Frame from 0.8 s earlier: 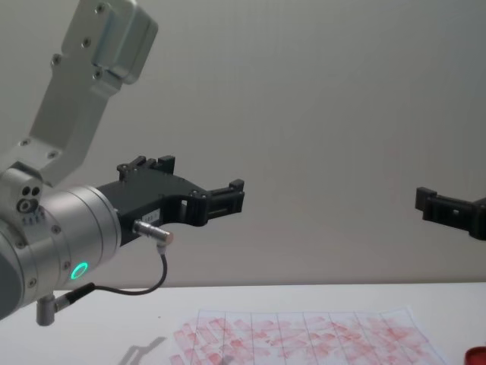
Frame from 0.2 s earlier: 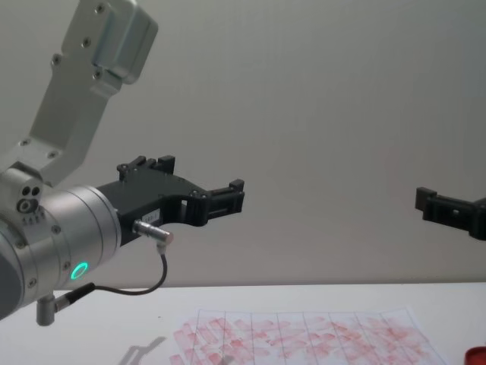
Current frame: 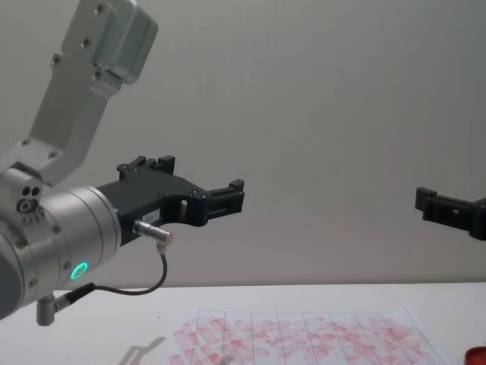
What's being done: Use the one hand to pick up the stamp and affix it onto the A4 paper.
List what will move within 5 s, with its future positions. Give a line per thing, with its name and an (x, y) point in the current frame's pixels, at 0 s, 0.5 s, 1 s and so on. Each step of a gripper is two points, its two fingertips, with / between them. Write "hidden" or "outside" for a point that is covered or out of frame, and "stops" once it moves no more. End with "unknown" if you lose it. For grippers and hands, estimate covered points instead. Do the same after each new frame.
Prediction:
right gripper: (421, 198)/(484, 187) (421, 198)/(484, 187) (434, 206)/(484, 195) outside outside outside outside outside (483, 357)/(484, 348) outside outside

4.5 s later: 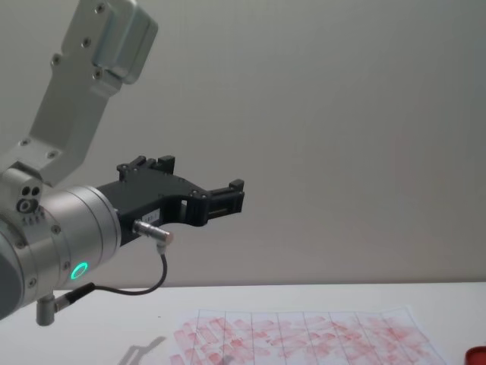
wooden stamp: hidden hidden hidden (451, 283) (405, 296) (401, 353) (402, 354) (398, 320) (420, 276) (465, 277) hidden
right gripper: outside outside outside (452, 286)/(475, 279) (407, 299)/(431, 292) (404, 358)/(429, 351) (407, 358)/(433, 357) (402, 325)/(428, 319) (423, 281)/(448, 274) outside outside

